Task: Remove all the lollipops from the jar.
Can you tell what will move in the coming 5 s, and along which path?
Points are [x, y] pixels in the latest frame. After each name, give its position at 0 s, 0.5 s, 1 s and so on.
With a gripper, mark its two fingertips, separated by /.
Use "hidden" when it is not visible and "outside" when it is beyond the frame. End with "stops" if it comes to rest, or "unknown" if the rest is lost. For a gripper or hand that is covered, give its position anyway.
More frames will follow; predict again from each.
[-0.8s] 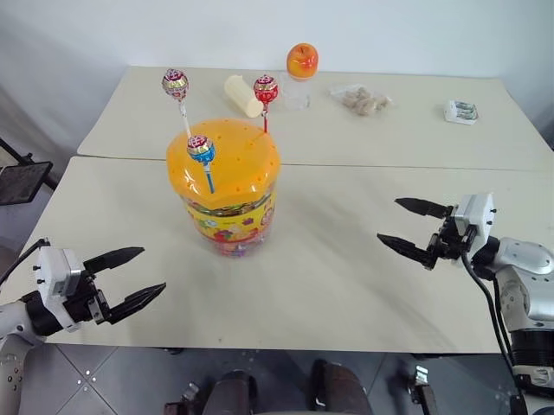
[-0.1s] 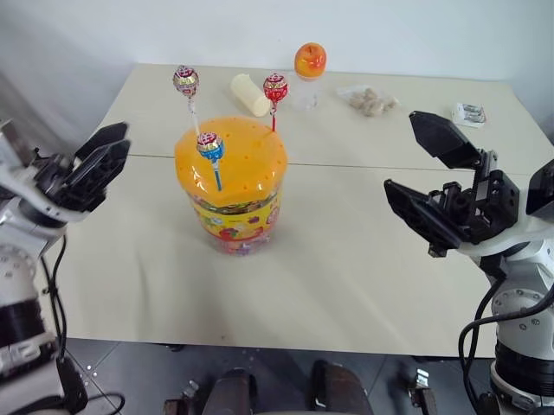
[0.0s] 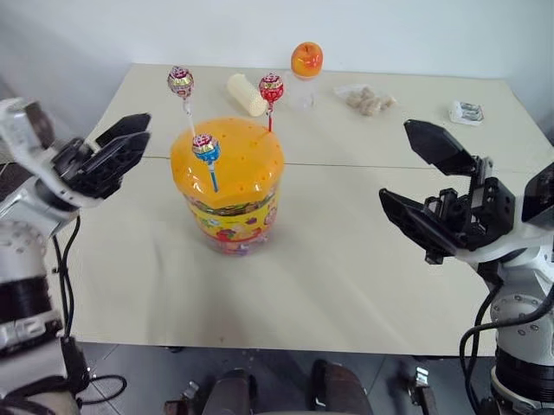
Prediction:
white-stick lollipop: [183, 96] [172, 96] hidden [91, 259] [106, 272] [105, 283] [93, 285] [94, 284] stops
red lollipop: [271, 98] [262, 98] [256, 97] [270, 96] [267, 96] [251, 96] [245, 90] [301, 123] [399, 235] [411, 256] hidden
blue lollipop: [208, 157] [199, 158] [192, 160] [203, 158] [199, 158] [185, 160] [175, 164] [173, 168] [174, 166] stops
left gripper: [151, 115]/[150, 134] [190, 110]/[189, 124] [93, 22]/[97, 29] [86, 180]/[89, 183] [79, 226]/[89, 239] [79, 169]/[87, 192] [88, 139]/[87, 165] [102, 160]/[98, 192] [140, 218]/[130, 261] [119, 197]/[118, 237] [86, 186]/[90, 217]
right gripper: [405, 122]/[380, 190] [397, 123]/[367, 185] [365, 138]/[348, 212] [325, 196]/[330, 264] [313, 161]/[311, 216] [282, 111]/[269, 150] [247, 99]/[237, 118] [298, 136]/[296, 140] [403, 238]/[401, 244] [361, 192]/[360, 219] [232, 164]/[233, 202]

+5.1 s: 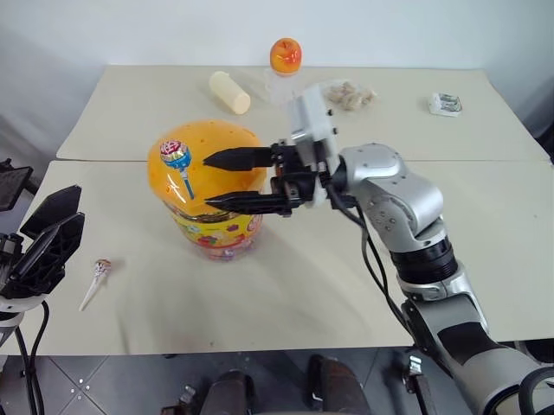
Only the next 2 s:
red lollipop: hidden hidden [280, 61] [395, 219] [410, 257]
blue lollipop: [178, 163] [198, 100] [280, 61] [423, 220] [445, 268]
left gripper: [80, 186]/[84, 214] [89, 176]/[92, 206] [118, 182]/[116, 221] [176, 234]/[168, 281] [182, 243]/[177, 287]
right gripper: [203, 162]/[204, 201] [204, 113]/[203, 133] [270, 83]/[268, 89] [425, 227]/[423, 231] [456, 239]/[447, 261]

